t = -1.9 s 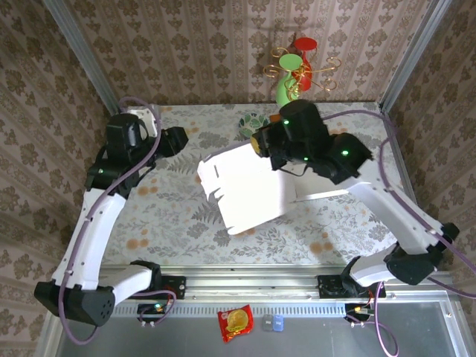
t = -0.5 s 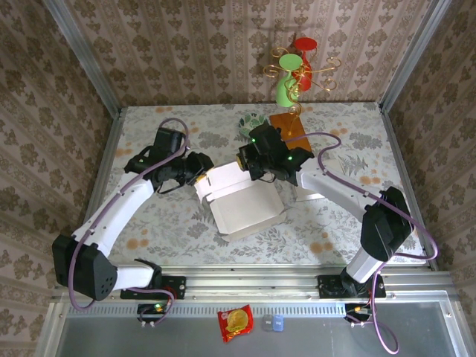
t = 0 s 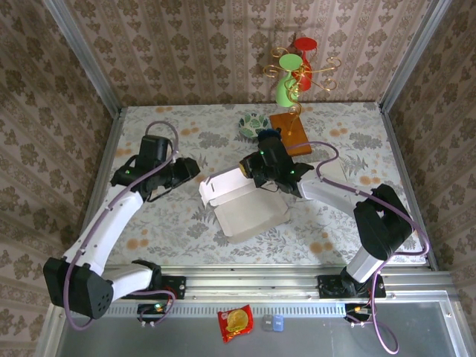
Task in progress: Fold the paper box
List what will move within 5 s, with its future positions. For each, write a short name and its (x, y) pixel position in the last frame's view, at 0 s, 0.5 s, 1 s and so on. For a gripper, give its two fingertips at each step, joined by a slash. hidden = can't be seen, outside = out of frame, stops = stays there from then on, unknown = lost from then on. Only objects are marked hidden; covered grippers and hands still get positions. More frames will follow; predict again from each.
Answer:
lavender and white paper box: (244, 198) (245, 198) (245, 198) (246, 198) (247, 198) (248, 198) (247, 198) (250, 199) (252, 199) stops
robot's left gripper: (190, 174)/(198, 170) (185, 196)/(190, 194) (189, 201)/(194, 200) (201, 200)/(206, 200) (206, 203)/(211, 205) (207, 203)/(211, 204) (195, 200)/(200, 200) (204, 200)/(209, 202) (211, 199)/(216, 201) (216, 198)/(222, 201) (217, 196)/(223, 198)

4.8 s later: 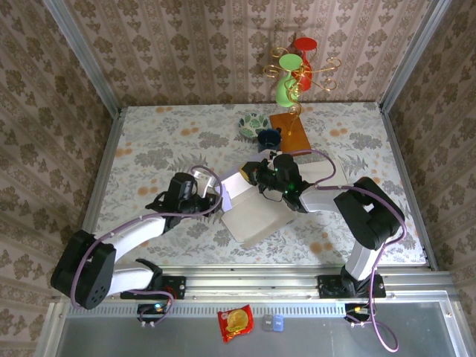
lavender and white paper box: (254, 199) (254, 201) (255, 201) (256, 202) (257, 205) (258, 207) (259, 207) (260, 208) (249, 203) (241, 190) (243, 193)
robot's left gripper: (216, 197)/(222, 199) (215, 197)/(222, 199) (218, 197)/(223, 198) (219, 195)/(225, 196) (221, 194)/(226, 195) (223, 195)/(229, 196) (225, 196)/(227, 196) (228, 193)/(229, 193) (219, 184)/(220, 184) (212, 174)/(213, 174) (222, 177)/(223, 177)
robot's right gripper: (240, 168)/(240, 169) (241, 170)/(241, 170) (243, 171)/(243, 172) (245, 171)/(245, 171) (247, 171)/(247, 171) (252, 177)/(252, 177) (253, 178)/(253, 178) (261, 168)/(264, 182) (303, 158)/(310, 168) (301, 172)/(309, 173) (285, 166)/(291, 162)

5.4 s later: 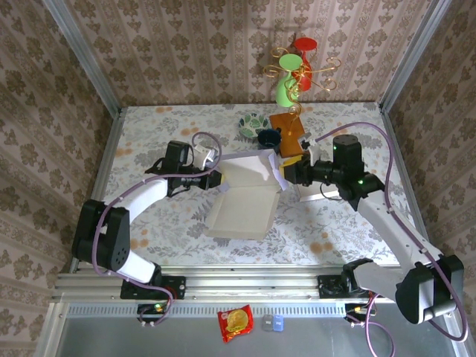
lavender and white paper box: (245, 195) (247, 193) (250, 193) (252, 194) (255, 195) (258, 196) (262, 197) (264, 198) (265, 199) (259, 205) (255, 210)
robot's left gripper: (223, 178)/(223, 178) (223, 178)/(224, 178) (224, 177)/(224, 177) (224, 178)/(224, 178) (224, 177)/(225, 177) (229, 176)/(230, 176) (232, 181)/(233, 181) (231, 187)/(232, 187) (231, 188)/(232, 188) (228, 190)/(230, 190) (226, 193)/(229, 193)
robot's right gripper: (279, 168)/(284, 164) (273, 170)/(278, 165) (270, 167)/(275, 162) (268, 167)/(276, 160) (274, 159)/(275, 157) (284, 152)/(284, 152) (288, 160)/(289, 160) (286, 165)/(293, 164) (288, 167)/(289, 167) (286, 175)/(286, 175) (285, 181)/(286, 181)

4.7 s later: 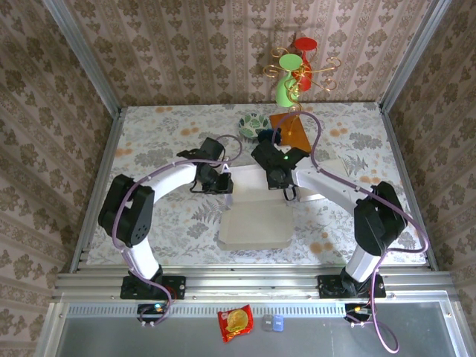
lavender and white paper box: (257, 208) (254, 211) (251, 213) (250, 214) (249, 215) (252, 215) (249, 212) (248, 210) (247, 209) stops
robot's left gripper: (227, 191)/(230, 191) (226, 193)/(229, 193) (223, 195)/(226, 195) (222, 193)/(223, 193) (217, 194)/(223, 194) (219, 192)/(226, 192) (207, 183)/(217, 182) (181, 209)/(187, 204) (196, 220)/(200, 217) (211, 212)/(213, 209) (218, 205)/(220, 202)
robot's right gripper: (285, 178)/(286, 178) (285, 183)/(285, 183) (283, 188)/(284, 188) (281, 190)/(282, 190) (281, 192)/(282, 192) (283, 194)/(284, 194) (285, 198)/(286, 198) (281, 214)/(281, 215) (267, 223)/(272, 229) (272, 189)/(279, 196) (279, 192)/(283, 196)

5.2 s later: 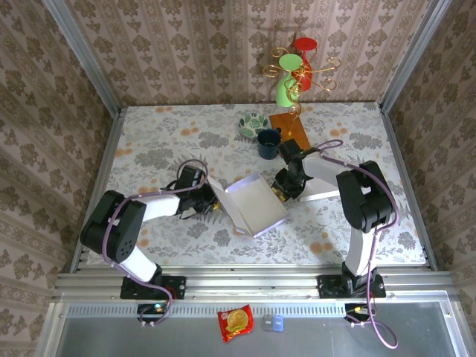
lavender and white paper box: (248, 205) (243, 204) (244, 203) (244, 202) (243, 201) (246, 201) (238, 198) stops
robot's left gripper: (220, 201)/(222, 198) (224, 193)/(225, 192) (226, 187)/(227, 186) (219, 187)/(221, 185) (226, 184)/(227, 183) (230, 180)/(230, 180) (233, 175)/(234, 175) (238, 174)/(239, 173) (242, 174)/(243, 174) (247, 174)/(247, 174) (249, 173)/(249, 172)
robot's right gripper: (276, 193)/(280, 197) (273, 199)/(277, 204) (271, 202)/(276, 206) (275, 199)/(280, 204) (272, 191)/(276, 196) (271, 191)/(275, 195) (267, 195)/(271, 200) (265, 200)/(269, 205) (265, 202)/(269, 206) (265, 204)/(269, 209) (266, 206)/(273, 213)

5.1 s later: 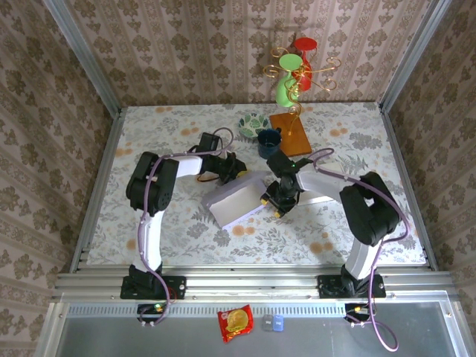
lavender and white paper box: (236, 199) (231, 189) (231, 189) (231, 189) (231, 189) (231, 189) (231, 187) stops
robot's left gripper: (248, 173)/(249, 172) (231, 164)/(234, 161) (178, 163)/(183, 159) (208, 229)/(213, 225) (213, 222)/(217, 219) (214, 221)/(217, 219) (215, 218)/(217, 217) stops
robot's right gripper: (265, 205)/(275, 213) (272, 185)/(280, 190) (262, 178)/(271, 179) (259, 189)/(266, 188) (261, 189)/(267, 187) (262, 191)/(265, 189) (263, 190)/(264, 190) (263, 191)/(266, 189) (266, 190)/(266, 190) (264, 190)/(265, 189) (264, 195)/(267, 193)

